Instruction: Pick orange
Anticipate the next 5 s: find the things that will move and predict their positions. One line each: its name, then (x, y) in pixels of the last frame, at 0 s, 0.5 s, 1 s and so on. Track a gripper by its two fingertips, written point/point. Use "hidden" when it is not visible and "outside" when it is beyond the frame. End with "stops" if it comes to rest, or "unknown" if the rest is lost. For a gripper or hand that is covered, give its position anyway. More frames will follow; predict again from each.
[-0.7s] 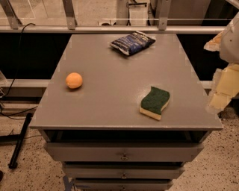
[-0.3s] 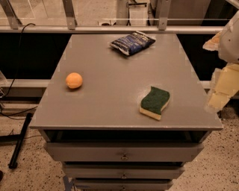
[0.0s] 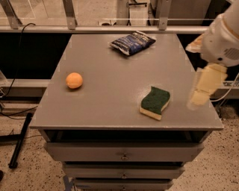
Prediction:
orange: (74, 81) (74, 81) (74, 81) (74, 81) (74, 81) (74, 81) (74, 81) (74, 81) (74, 81) (75, 80) (83, 69)
robot gripper: (192, 107)/(187, 48) (147, 102)/(145, 49) (127, 99)/(128, 48) (120, 96)/(122, 46) (112, 93)/(117, 43) (97, 89)/(105, 44) (84, 90)/(94, 48) (73, 93)/(84, 54) (67, 91)/(76, 62) (65, 87)/(71, 71) (74, 75)/(78, 62)

